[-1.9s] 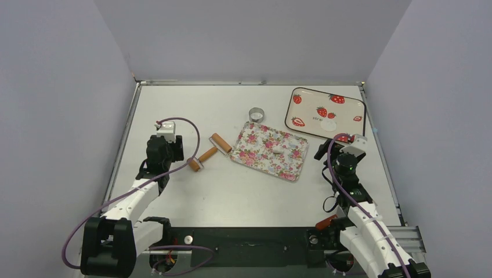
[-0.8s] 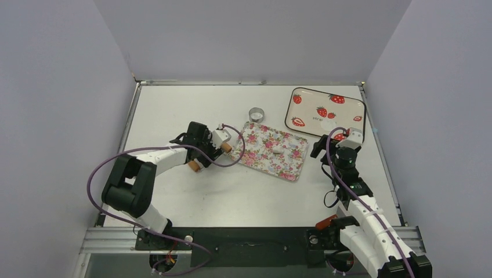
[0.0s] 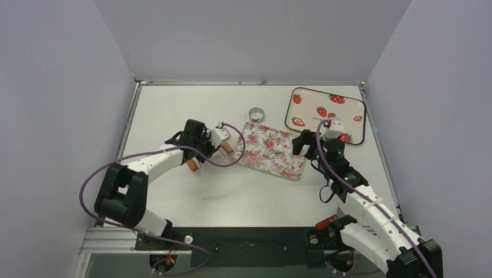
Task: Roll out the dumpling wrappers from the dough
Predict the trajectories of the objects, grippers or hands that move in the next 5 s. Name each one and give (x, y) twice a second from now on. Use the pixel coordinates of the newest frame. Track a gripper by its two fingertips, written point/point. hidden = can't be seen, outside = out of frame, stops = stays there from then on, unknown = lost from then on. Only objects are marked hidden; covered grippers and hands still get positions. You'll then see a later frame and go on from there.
wooden double-ended roller: (210, 152) (223, 155) (222, 151) (221, 150) (228, 143) (234, 137) (234, 138) (258, 148) (268, 134) (268, 152) (263, 151)
left gripper: (212, 155)/(208, 150) (224, 158)/(221, 152) (223, 154)/(220, 148) (222, 153)/(219, 147) (228, 147)/(226, 140) (233, 142)/(231, 135) (234, 141)/(232, 135) (258, 151)/(258, 145) (266, 138)/(265, 131) (267, 155)/(267, 149) (263, 154)/(261, 148)
right gripper: (294, 152)/(309, 157) (228, 132)/(242, 140) (233, 133)/(244, 145) (237, 133)/(245, 147) (241, 131)/(252, 145) (245, 129)/(258, 143) (258, 129)/(270, 143) (301, 132)/(315, 144) (319, 133)/(333, 145) (326, 133)/(342, 146) (315, 135)/(328, 148)

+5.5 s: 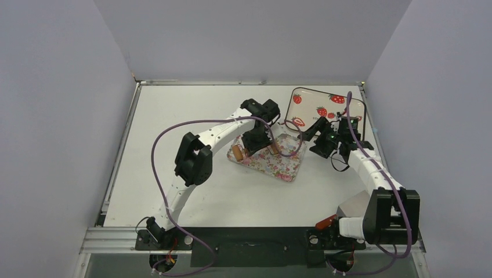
right gripper: (301, 137)/(311, 150) (289, 131)/(300, 145) (275, 135)/(286, 149) (274, 137)/(286, 149) (273, 138)/(285, 148) (278, 135)/(291, 147) (297, 133)/(309, 146) (299, 136)/(308, 148) (301, 136)/(310, 147) (303, 136)/(313, 147) (306, 138)/(305, 150)

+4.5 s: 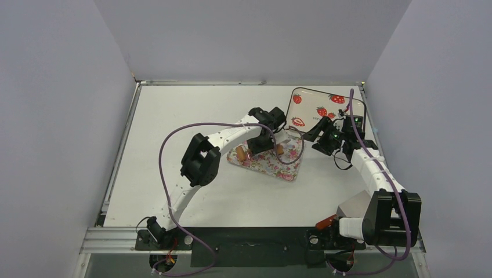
wooden double-ended roller: (261, 151) (263, 150) (265, 150) (265, 147) (265, 144) (268, 145) (271, 146) (274, 143) (279, 136) stops
left gripper: (261, 153)/(259, 147) (263, 154)/(259, 149) (264, 155)/(259, 150) (264, 152)/(259, 148) (264, 150)/(259, 146) (265, 146)/(258, 143) (266, 142)/(257, 140) (258, 137)/(249, 131) (242, 136)/(243, 125) (250, 133)/(253, 121) (270, 129)/(272, 118)
right gripper: (303, 136)/(314, 147) (306, 138)/(304, 151) (310, 140)/(295, 154) (287, 146)/(272, 158) (263, 151)/(249, 163) (261, 151)/(248, 159) (267, 149)/(254, 153) (272, 141)/(263, 143) (280, 130)/(273, 134) (283, 124)/(278, 129) (285, 120)/(281, 127)

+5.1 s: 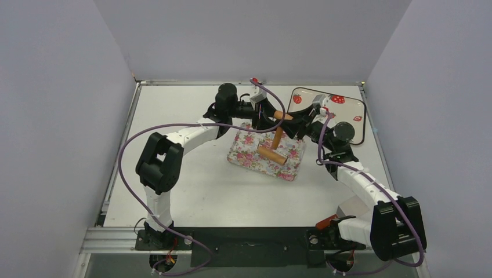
wooden double-ended roller: (277, 138) (277, 136) (278, 134) (277, 132) (278, 126) (277, 129) (277, 134) (281, 136) (285, 139) (287, 143) (287, 147)
left gripper: (275, 128)/(277, 117) (274, 129)/(276, 117) (274, 129)/(275, 117) (273, 127)/(275, 116) (276, 128)/(278, 117) (280, 132)/(282, 122) (284, 135)/(284, 127) (286, 138)/(286, 130) (289, 141)/(289, 134) (292, 145)/(291, 139) (292, 149)/(292, 143)
right gripper: (286, 119)/(281, 127) (285, 118)/(281, 126) (284, 116)/(281, 124) (283, 114)/(280, 123) (283, 109)/(281, 120) (285, 109)/(286, 128) (290, 113)/(290, 135) (302, 120)/(292, 136) (311, 125)/(294, 137) (313, 126)/(294, 137) (317, 125)/(297, 137)

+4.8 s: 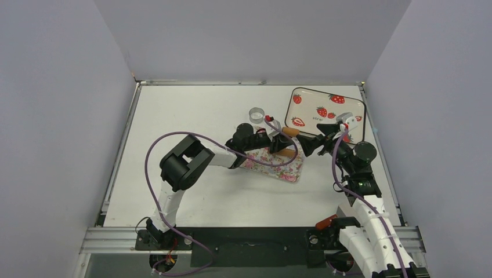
wooden double-ended roller: (287, 144) (287, 153) (288, 143) (288, 137) (289, 138) (290, 140) (289, 138) (288, 131) (286, 133) (287, 138) (284, 142)
left gripper: (292, 146)/(291, 140) (293, 155)/(292, 149) (294, 146)/(293, 139) (295, 140)/(293, 133) (295, 141)/(293, 134) (296, 142)/(294, 135) (296, 139)/(293, 133) (295, 132)/(293, 126) (294, 133)/(291, 127) (293, 139)/(291, 133) (291, 143)/(289, 136)
right gripper: (317, 125)/(297, 137) (319, 125)/(299, 136) (321, 123)/(300, 134) (323, 122)/(301, 133) (325, 123)/(303, 133) (326, 123)/(304, 133) (328, 123)/(306, 133) (329, 123)/(307, 130) (330, 121)/(308, 128) (333, 120)/(310, 127) (335, 122)/(315, 125)

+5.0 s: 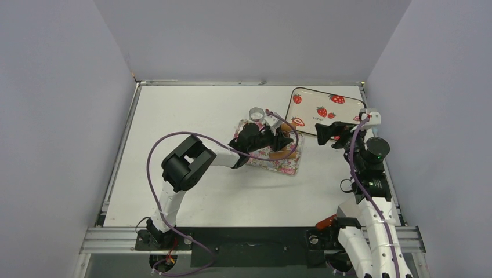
wooden double-ended roller: (284, 142) (275, 140) (262, 135) (252, 135) (256, 153) (260, 149) (257, 143) (256, 144) (266, 147) (268, 150) (268, 153)
floral tray: (267, 147) (266, 147) (263, 147) (259, 150) (247, 165) (246, 165) (246, 165) (247, 166) stops
small white dough piece: hidden hidden hidden (274, 147) hidden hidden (260, 164) (260, 164) hidden hidden hidden
left gripper: (291, 143)/(289, 137) (282, 140)/(279, 134) (269, 136)/(267, 130) (260, 136)/(257, 130) (264, 152)/(260, 147) (267, 148)/(263, 142) (263, 142)/(259, 137) (262, 143)/(258, 139) (272, 146)/(268, 141) (274, 149)/(270, 143) (274, 151)/(271, 146)
right gripper: (335, 122)/(315, 125) (336, 115)/(318, 124) (314, 132)/(305, 139) (294, 147)/(292, 152) (284, 156)/(281, 162) (283, 157)/(280, 163) (282, 157)/(279, 163) (283, 158)/(280, 163) stops

